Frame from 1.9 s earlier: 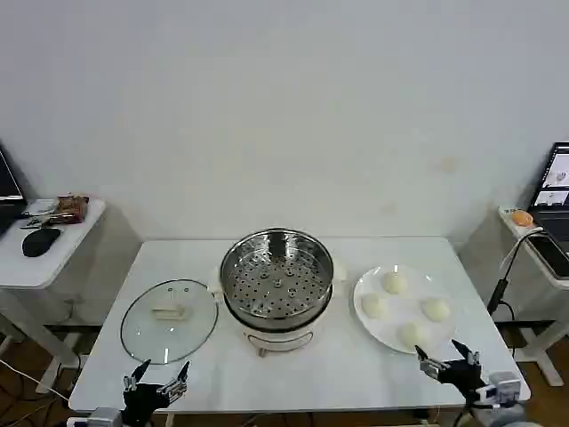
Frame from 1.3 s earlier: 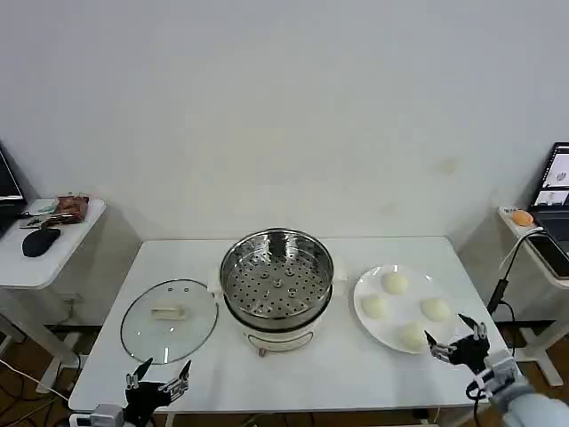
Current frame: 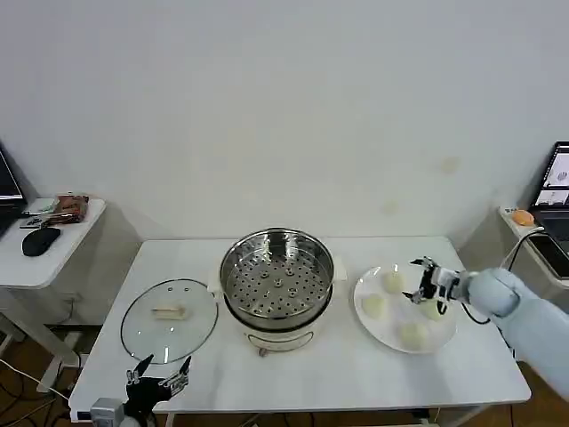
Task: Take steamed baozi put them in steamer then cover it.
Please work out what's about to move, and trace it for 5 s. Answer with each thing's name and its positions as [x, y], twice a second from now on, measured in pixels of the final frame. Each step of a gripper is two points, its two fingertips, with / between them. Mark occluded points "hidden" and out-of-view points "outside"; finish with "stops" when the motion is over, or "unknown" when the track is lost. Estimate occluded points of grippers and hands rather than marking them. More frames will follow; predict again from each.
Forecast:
white baozi: [395, 283] [395, 283] [395, 283] [395, 283] [395, 282] [395, 275] [396, 257] [376, 228] [337, 207] [297, 213] [293, 228]
robot's right gripper: [401, 294]/[407, 268] [400, 295]/[399, 270] [405, 297]/[400, 273] [401, 302]/[397, 278] [398, 299]/[395, 282] [400, 294]/[398, 280] [401, 272]/[397, 256] [373, 240]/[367, 223] [334, 223]/[325, 206] [302, 235]/[289, 220] [293, 250]/[278, 239]

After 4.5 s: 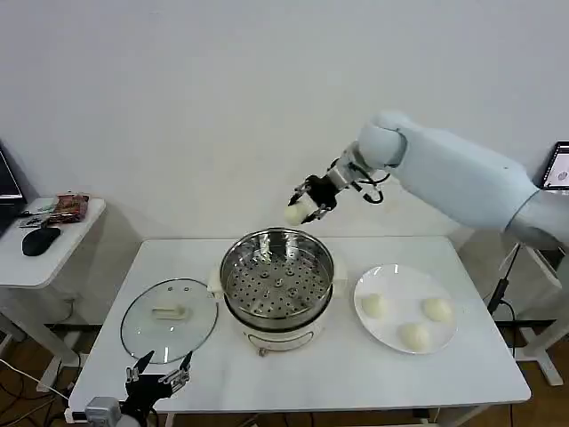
white baozi: [297, 213] [293, 228] [288, 243] [284, 258] [284, 264] stops
robot's right gripper: [302, 235]/[289, 220] [293, 250]/[278, 239] [296, 265]/[280, 257] [299, 273]/[282, 266] [304, 279]/[278, 268] [300, 270]/[275, 258] [308, 254]/[286, 235] [346, 246]/[329, 220] [382, 265]/[368, 238] [392, 288]/[379, 262] [390, 308]/[377, 283]

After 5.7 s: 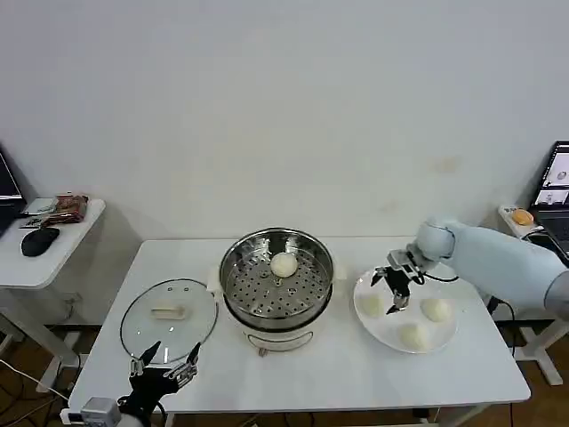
white baozi: [374, 306] [374, 306] [373, 305] [373, 302] [375, 291] [368, 265] [350, 238] [318, 239] [288, 244] [269, 256] [255, 267]
robot's left gripper: [158, 342]/[193, 342] [159, 341]/[194, 341] [158, 339]/[193, 340] [158, 337]/[193, 338] [157, 339]/[193, 339] [154, 336]/[189, 336] [155, 333]/[190, 332] [154, 330]/[190, 330] [152, 330]/[188, 330] [157, 331]/[192, 332] [160, 332]/[196, 333]
robot's right gripper: [390, 320]/[377, 295] [385, 322]/[373, 297] [382, 322]/[371, 299] [382, 320]/[374, 300] [386, 309]/[377, 289] [379, 279]/[367, 258] [356, 254]/[345, 231] [323, 257]/[313, 234] [293, 262]/[284, 238] [273, 274]/[264, 251] [262, 283]/[252, 261]

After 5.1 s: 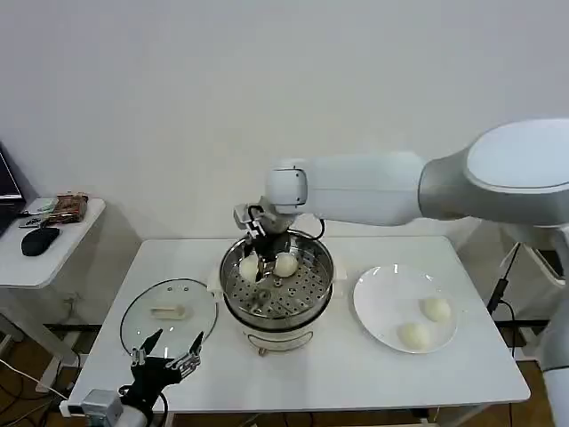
white baozi: [252, 269] [251, 273] [250, 276] [249, 280] stops
robot's left gripper: [160, 330]/[196, 332] [159, 330]/[195, 331] [159, 328]/[195, 329] [160, 328]/[196, 329] [157, 329]/[194, 330] [152, 332]/[189, 333] [148, 329]/[186, 329] stops
robot's right gripper: [260, 286]/[250, 264] [257, 293]/[247, 271] [258, 296]/[249, 274] [260, 299]/[250, 273] [260, 290]/[250, 263] [289, 274]/[278, 246] [350, 267]/[335, 238] [410, 290]/[392, 260] [431, 322]/[414, 292] [438, 340]/[421, 310] [438, 352]/[422, 324]

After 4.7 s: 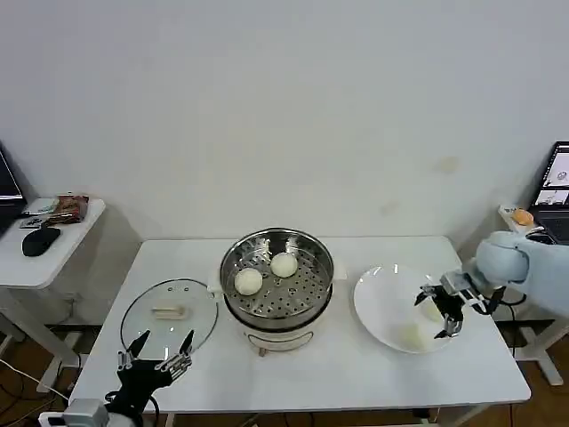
white baozi: [413, 335] [413, 335] [413, 335] [413, 335] [413, 325] [397, 292] [348, 255] [307, 248] [283, 264] [276, 279] [277, 287]
robot's left gripper: [147, 331]/[185, 331] [148, 331]/[186, 330] [148, 330]/[186, 330] [148, 329]/[186, 329] [149, 327]/[187, 327] [152, 325]/[190, 324] [155, 323]/[192, 323] [155, 323]/[193, 322] [151, 322]/[189, 322] stops
robot's right gripper: [439, 346]/[423, 317] [434, 354]/[419, 325] [428, 355]/[415, 330] [426, 354]/[417, 333] [428, 348]/[418, 327] [412, 302]/[401, 281] [362, 261]/[348, 241] [319, 261]/[302, 243] [300, 278]/[279, 265] [296, 291]/[274, 281] [298, 296]/[276, 290]

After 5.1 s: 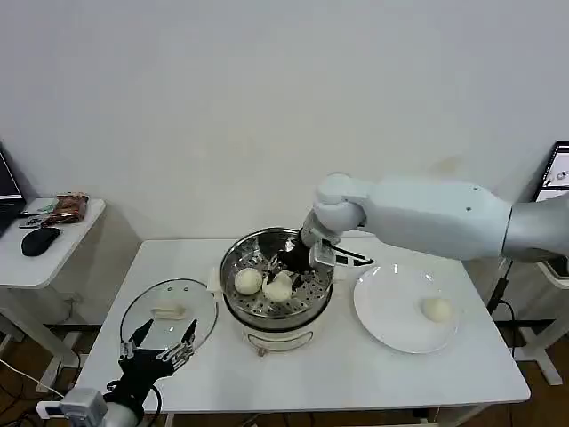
white baozi: [277, 288] [277, 299] stops
robot's right gripper: [298, 298]/[276, 293] [299, 306]/[276, 303] [302, 307]/[273, 304] [301, 287]/[272, 282] [324, 269]/[297, 254] [380, 271]/[359, 247] [423, 292]/[406, 265] [441, 310]/[425, 283] [453, 319]/[436, 293] [454, 325]/[438, 300] [451, 326]/[436, 301]

